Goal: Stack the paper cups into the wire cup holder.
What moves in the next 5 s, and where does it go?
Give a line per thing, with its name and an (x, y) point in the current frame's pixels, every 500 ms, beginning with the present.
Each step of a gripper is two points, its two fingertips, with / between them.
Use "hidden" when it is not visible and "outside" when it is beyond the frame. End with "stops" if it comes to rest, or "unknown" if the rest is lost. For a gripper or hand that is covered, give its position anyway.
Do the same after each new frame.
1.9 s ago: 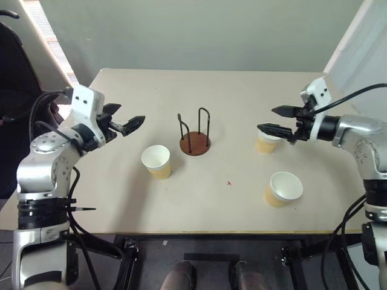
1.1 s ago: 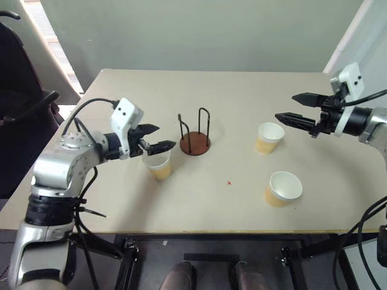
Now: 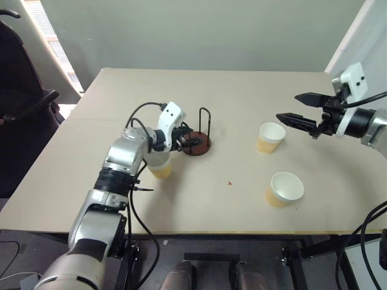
wire cup holder with wooden base: (195, 135) (197, 134) (226, 157) (240, 171) stops
yellow and white paper cup: (269, 138) (270, 138) (272, 138) (273, 138) (273, 138) (272, 138) (271, 138) (271, 138) (268, 115) (252, 131) (247, 145)
left gripper: (193, 129)/(203, 141) (201, 130)/(201, 133) (229, 154)/(230, 157) (239, 169)/(239, 178) (234, 170)/(235, 192) (217, 151)/(220, 178) (201, 131)/(207, 157) (197, 124)/(204, 151) (198, 126)/(205, 153) (204, 132)/(210, 159) (189, 139)/(193, 164)
right gripper: (294, 97)/(276, 115) (290, 109)/(273, 128) (298, 120)/(284, 144) (299, 125)/(287, 151) (296, 129)/(289, 159) (288, 130)/(285, 159) (278, 131)/(275, 156) (272, 138)/(270, 150) (275, 118)/(269, 128) (262, 137)/(258, 147) (256, 134)/(255, 150)

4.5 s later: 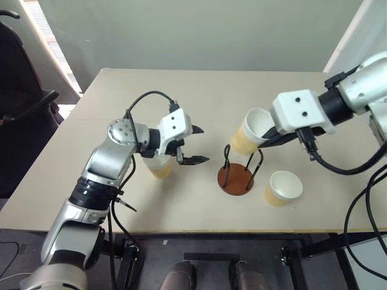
yellow and white paper cup: (252, 131) (247, 145) (242, 160) (240, 166) (240, 166) (240, 166) (241, 166) (244, 167) (245, 168) stops
yellow and white paper cup: (157, 162) (157, 162) (156, 162) (155, 162) (155, 162) (154, 161) (191, 130) (234, 130) (245, 141) (246, 155) (248, 167)
yellow and white paper cup: (283, 188) (282, 188) (282, 188) (282, 188) (282, 188) (282, 188) (283, 188) (287, 191) (289, 192) (290, 193) (291, 195)
left gripper: (204, 132)/(210, 159) (189, 139)/(193, 164) (173, 145)/(177, 168) (161, 155)/(163, 175) (162, 159)/(164, 176) (158, 168)/(158, 172) (190, 135)/(193, 143) (229, 132)/(233, 143) (243, 129)/(241, 147) (250, 126)/(241, 152) (248, 125)/(235, 156)
right gripper: (262, 137)/(258, 147) (256, 134)/(255, 150) (250, 131)/(253, 153) (246, 126)/(250, 151) (249, 125)/(253, 150) (249, 128)/(252, 152) (264, 126)/(265, 149) (284, 118)/(281, 144) (289, 129)/(285, 154) (290, 144)/(286, 169) (289, 162)/(285, 190)

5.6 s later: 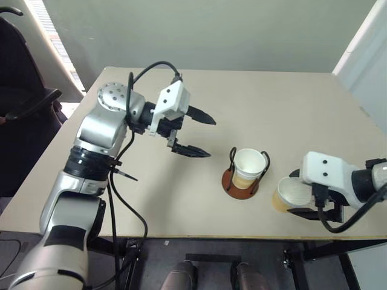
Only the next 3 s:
yellow and white paper cup: (291, 195) (290, 195) (274, 169) (258, 144) (253, 146) (245, 161) (247, 163)
left gripper: (216, 124)/(212, 155) (214, 124)/(210, 156) (213, 127)/(209, 159) (213, 131)/(207, 162) (212, 131)/(207, 163) (212, 129)/(208, 160) (210, 126)/(209, 157)
right gripper: (288, 176)/(287, 210) (288, 193)/(288, 220) (277, 171)/(274, 191) (265, 148)/(260, 163) (260, 151)/(258, 162) (250, 136)/(253, 153) (256, 102)/(253, 129)

